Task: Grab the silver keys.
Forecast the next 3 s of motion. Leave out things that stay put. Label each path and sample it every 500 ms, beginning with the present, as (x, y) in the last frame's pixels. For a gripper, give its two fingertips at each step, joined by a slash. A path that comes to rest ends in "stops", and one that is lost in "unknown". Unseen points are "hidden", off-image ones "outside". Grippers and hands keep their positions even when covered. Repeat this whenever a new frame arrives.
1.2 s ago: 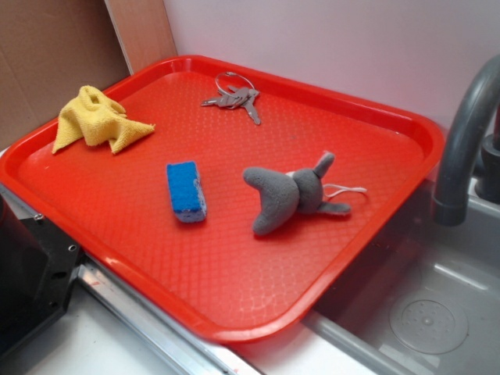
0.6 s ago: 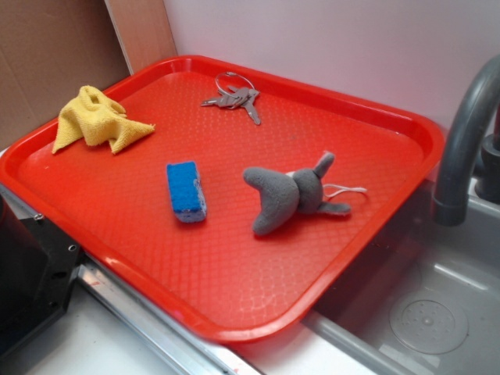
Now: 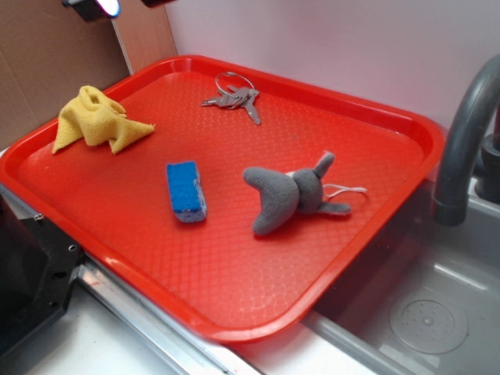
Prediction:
silver keys on a ring: (235, 97) (235, 97) (235, 97) (235, 97) (236, 97) (231, 96) (202, 89)
robot's right gripper: (123, 20)/(171, 5) (132, 29)/(181, 10) (161, 61)/(207, 49) (197, 83)/(241, 76) (212, 94)/(249, 88) (230, 94)/(245, 93) (209, 69)/(220, 69)

